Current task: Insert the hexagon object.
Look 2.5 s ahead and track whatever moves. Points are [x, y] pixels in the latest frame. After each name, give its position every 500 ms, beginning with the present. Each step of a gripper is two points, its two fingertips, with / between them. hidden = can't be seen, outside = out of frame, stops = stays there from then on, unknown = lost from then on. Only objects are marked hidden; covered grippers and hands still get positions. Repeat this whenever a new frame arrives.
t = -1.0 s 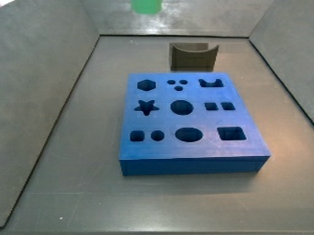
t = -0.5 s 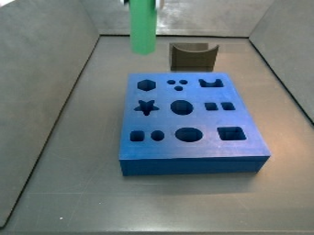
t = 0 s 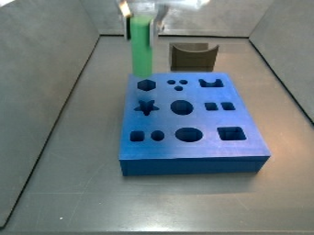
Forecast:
green hexagonal peg: [142, 47] [145, 59] [145, 62] [146, 63] [145, 77] [144, 82]
gripper: [150, 44]/[132, 40] [152, 53]/[135, 48] [152, 60]/[136, 55] [153, 61]/[137, 56] [152, 78]/[137, 73] [151, 84]/[138, 78]

